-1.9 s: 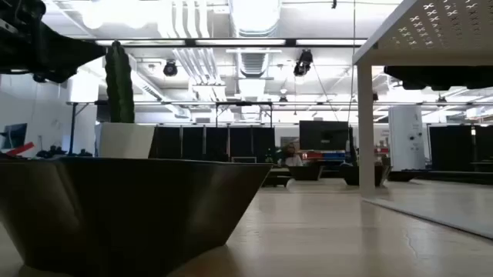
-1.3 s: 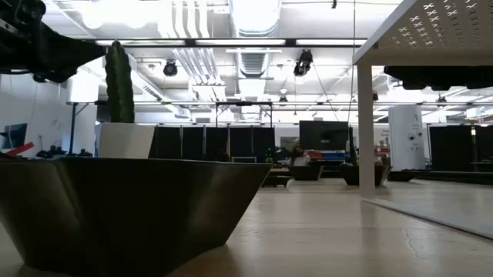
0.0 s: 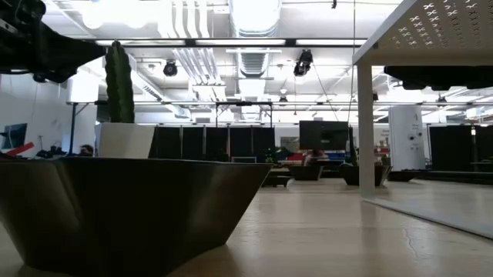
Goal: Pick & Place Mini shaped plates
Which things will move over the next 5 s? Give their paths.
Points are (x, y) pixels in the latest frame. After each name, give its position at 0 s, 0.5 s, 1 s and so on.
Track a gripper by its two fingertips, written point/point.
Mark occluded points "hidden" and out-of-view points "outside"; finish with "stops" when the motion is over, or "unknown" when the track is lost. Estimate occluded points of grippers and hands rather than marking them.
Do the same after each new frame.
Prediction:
robot's left gripper: (103, 57)/(103, 57) (103, 57)/(103, 57) (103, 57)/(103, 57) (103, 57)/(103, 57) (104, 45)/(104, 45) (113, 19)/(113, 19) (121, 23)/(121, 23) (138, 26)/(138, 25) (160, 68)/(161, 63) (138, 136)/(146, 136) (137, 149)/(145, 151)

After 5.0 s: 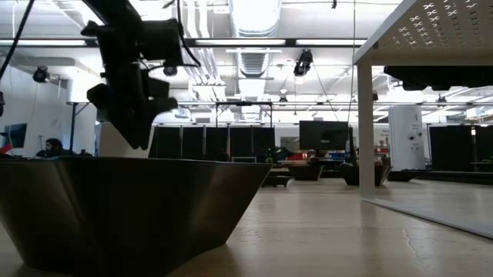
small black faceted dish: hidden hidden hidden hidden (173, 120) (236, 77) (280, 72) (289, 75) (288, 82) (286, 86) (283, 89)
robot's left gripper: (137, 149)/(145, 151) (129, 169)/(136, 173) (133, 173)/(136, 175) (135, 169)/(135, 169) (181, 119)/(181, 119) (238, 76)/(238, 76) (273, 82)/(273, 82) (277, 86)/(277, 86) (273, 92)/(273, 92) (271, 98)/(271, 98) (268, 100)/(268, 100)
robot's right gripper: (385, 71)/(384, 71) (385, 71)/(384, 71) (385, 71)/(384, 71) (385, 71)/(384, 71) (385, 69)/(384, 69) (384, 51)/(383, 52) (372, 68)/(372, 68) (352, 64)/(352, 64) (324, 60)/(323, 61) (299, 67)/(299, 69) (291, 71)/(291, 71)

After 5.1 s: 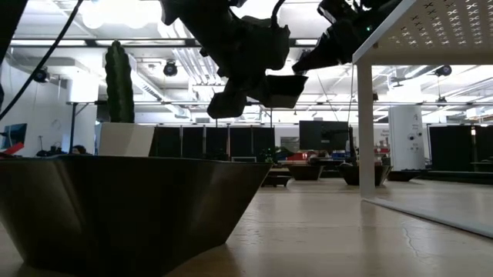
small black faceted dish: (282, 90) (282, 84) (283, 82) (286, 82) (290, 82) (302, 75) (327, 57) (363, 44) hidden hidden hidden
robot's left gripper: (268, 100)/(268, 100) (272, 89)/(272, 89) (272, 88)/(272, 88) (273, 88)/(273, 88) (274, 83)/(272, 90) (274, 72)/(271, 82) (270, 47)/(270, 56) (256, 7)/(259, 13) outside/(255, 2) stops
robot's right gripper: (292, 71)/(292, 72) (293, 75)/(294, 75) (293, 75)/(294, 75) (294, 75)/(294, 75) (294, 76)/(294, 76) (305, 68)/(305, 68) (331, 56)/(331, 56) (366, 41)/(366, 41) (436, 17)/(436, 18) outside outside

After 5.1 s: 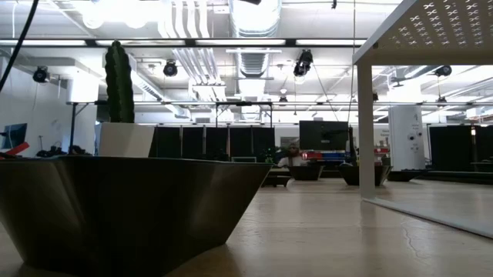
robot's left gripper: outside/(258, 1) outside/(258, 1) outside outside outside outside outside outside (252, 7)/(256, 11) (232, 50)/(237, 52) (195, 121)/(201, 121)

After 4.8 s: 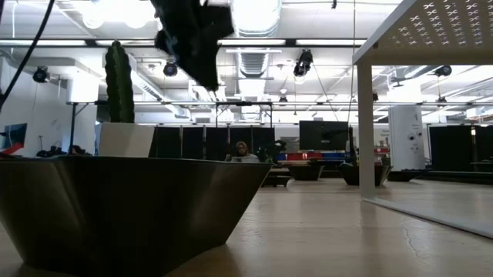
shallow black mini plate: hidden hidden hidden hidden hidden hidden (258, 86) (279, 53) (296, 27) (308, 21) (321, 22)
robot's left gripper: (210, 92)/(215, 92) (187, 146)/(193, 146) (184, 167)/(191, 167) (179, 180)/(186, 180) (184, 184)/(186, 184) (214, 155)/(214, 155) (262, 83)/(262, 83) (286, 43)/(286, 43) (294, 27)/(294, 27) (309, 29)/(309, 29) (320, 17)/(320, 17)

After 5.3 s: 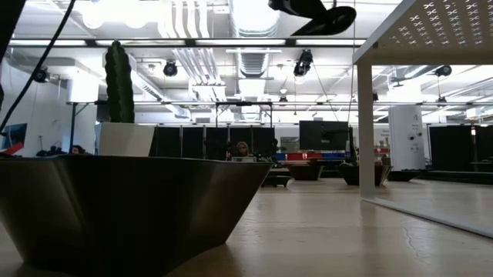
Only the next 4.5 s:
shallow black mini plate: (326, 22) (333, 9) (335, 5) (337, 3) (338, 1) (340, 2) hidden hidden hidden hidden
robot's left gripper: (325, 15)/(325, 15) outside outside outside outside outside outside outside stops

